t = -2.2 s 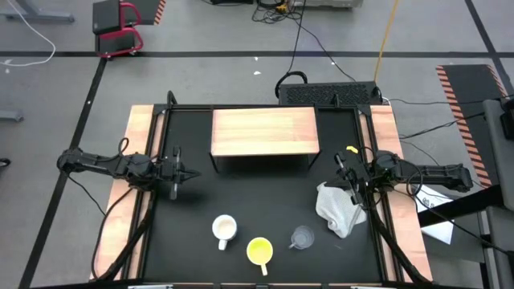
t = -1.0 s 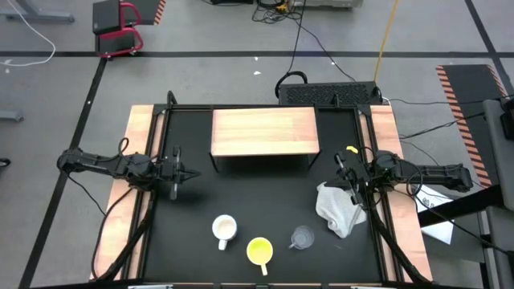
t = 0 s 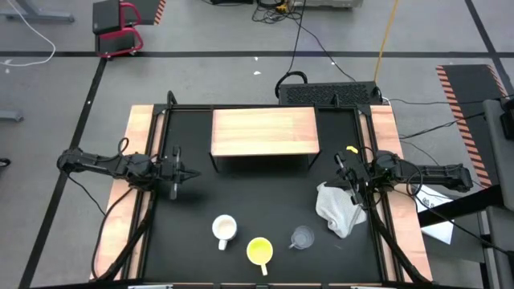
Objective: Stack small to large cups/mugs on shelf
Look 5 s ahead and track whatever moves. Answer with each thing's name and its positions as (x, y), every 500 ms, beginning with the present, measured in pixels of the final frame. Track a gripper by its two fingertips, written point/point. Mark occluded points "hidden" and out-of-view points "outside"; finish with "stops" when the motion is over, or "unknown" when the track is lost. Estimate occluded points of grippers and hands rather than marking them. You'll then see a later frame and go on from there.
right gripper: (324, 185)/(324, 186) (324, 185)/(324, 186) (324, 185)/(324, 186) (324, 185)/(324, 186) (324, 185)/(324, 186) (324, 185)/(324, 186) (324, 185)/(324, 186) (324, 185)/(324, 186) (326, 182)/(326, 184) (327, 179)/(327, 181) (321, 195)/(322, 197)

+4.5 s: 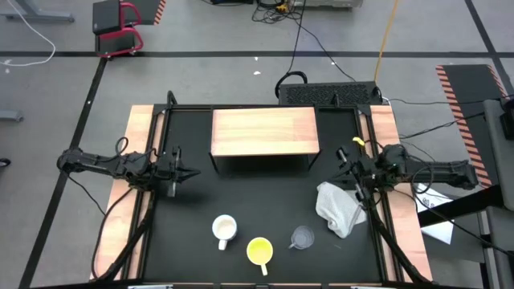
right gripper: (327, 179)/(327, 181) (321, 195)/(322, 197) (320, 210)/(321, 212) (316, 211)/(318, 213) (315, 211)/(317, 213) (306, 228)/(308, 229) (301, 234)/(306, 237) (298, 235)/(306, 241) (297, 234)/(307, 242) stops

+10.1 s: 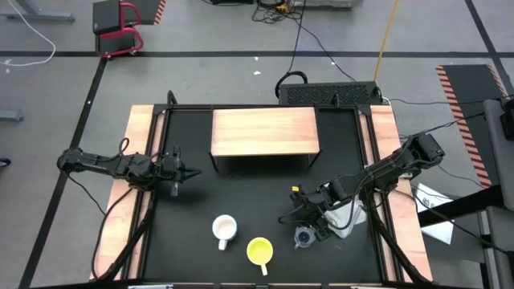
clear plastic measuring cup: (304, 236) (303, 237) (302, 235) (304, 225) (308, 206) (312, 194) (314, 184) (321, 179) (327, 180) (326, 182) (323, 183)
right gripper: (304, 230)/(308, 234) (302, 231)/(306, 234) (302, 228)/(306, 232) (304, 218)/(308, 221) (309, 200)/(313, 203) (314, 187)/(317, 190) (316, 176)/(320, 180) (323, 173)/(327, 176) (330, 175)/(333, 178) (329, 176)/(332, 179) (326, 178)/(328, 181)

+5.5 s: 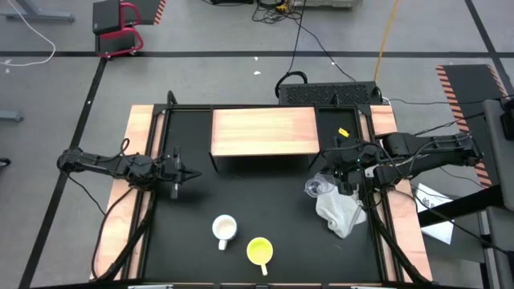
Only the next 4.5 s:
clear plastic measuring cup: (320, 185) (314, 184) (299, 176) (290, 164) (285, 156) (285, 143) (288, 143) (288, 142) (288, 140) (284, 140)
right gripper: (323, 179)/(325, 182) (317, 178)/(320, 181) (302, 170)/(305, 173) (293, 157)/(296, 160) (287, 149)/(290, 152) (288, 136)/(290, 139) (290, 136)/(293, 139) (290, 135)/(293, 138) (290, 133)/(292, 137) (286, 134)/(288, 137)

